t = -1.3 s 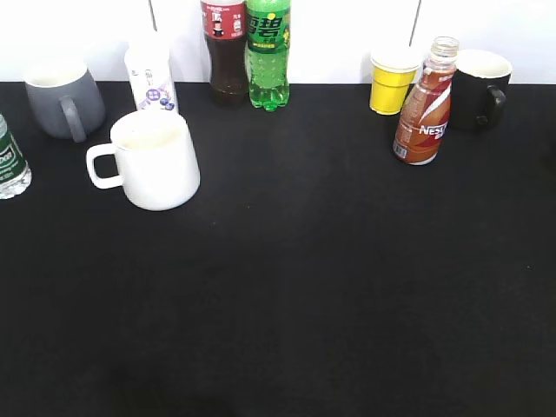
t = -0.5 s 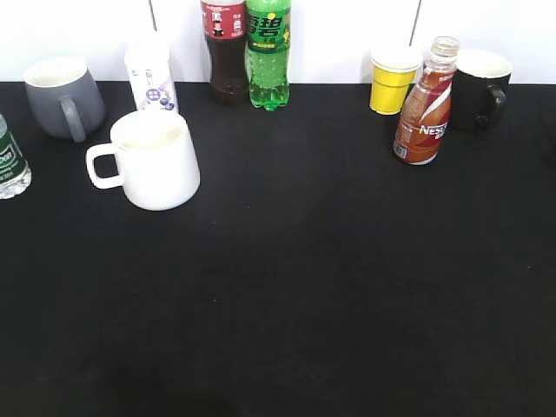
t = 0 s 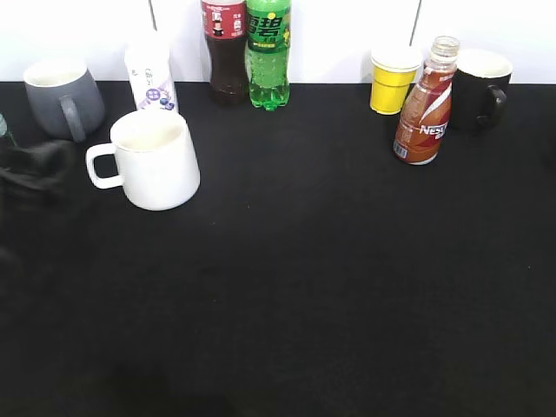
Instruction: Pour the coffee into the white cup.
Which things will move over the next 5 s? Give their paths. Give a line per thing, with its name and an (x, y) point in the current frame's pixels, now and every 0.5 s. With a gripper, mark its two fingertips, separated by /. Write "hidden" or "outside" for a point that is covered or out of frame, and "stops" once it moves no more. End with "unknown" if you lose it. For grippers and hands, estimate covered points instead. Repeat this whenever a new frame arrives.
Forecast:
white mug: (151, 160) (168, 158) (185, 157) (203, 156) (214, 161) (215, 165) (213, 162) (213, 161) (270, 150) (359, 131) (391, 124)
Nescafe coffee bottle: (426, 106) (426, 106) (426, 106) (426, 106) (426, 106) (426, 106) (426, 103) (423, 103) (444, 71) (479, 20) (505, 2)
robot's left gripper: (17, 148)/(65, 151) (61, 167)/(103, 171) (111, 145)/(119, 146) (173, 119)/(178, 121) (194, 115)/(198, 118) (193, 118)/(197, 120) (190, 115)/(194, 117) (189, 114)/(193, 116) (280, 112)/(283, 115) (360, 73)/(364, 77) (359, 68)/(364, 71)
robot's right gripper: outside outside outside outside outside (495, 145)/(546, 140) (415, 131)/(456, 123) (391, 117)/(422, 110) (428, 28)/outside (452, 12)/outside (458, 16)/outside

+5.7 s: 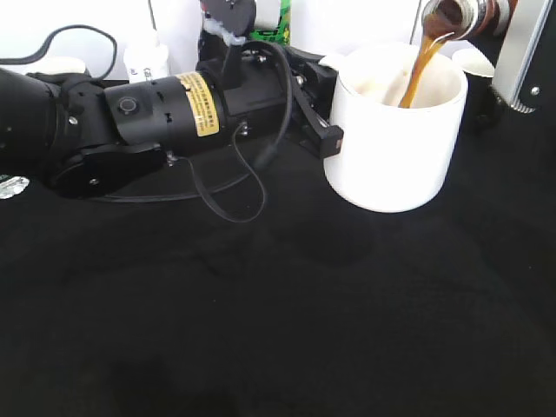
white mug: (393, 127) (392, 128) (392, 129) (390, 126) (241, 135) (188, 138) (166, 141) stops
Nescafe coffee bottle: (516, 3) (512, 4) (508, 5) (494, 0) (482, 3) (482, 2) (485, 1) (475, 34) (456, 90) (448, 114) (447, 114)
robot's left gripper: (361, 71)/(366, 74) (362, 72)/(366, 75) (361, 74)/(366, 77) (359, 71)/(364, 74) (211, 95)/(215, 97) (118, 131)/(123, 131) (121, 135)/(137, 137) (74, 120)/(94, 124) (65, 111)/(86, 118) (51, 171)/(72, 173) outside
robot's right gripper: (462, 16)/outside (463, 15)/outside (465, 12)/outside outside outside outside outside (435, 61)/(474, 53) (414, 131)/(448, 124) (463, 156)/(511, 151) (522, 144)/outside

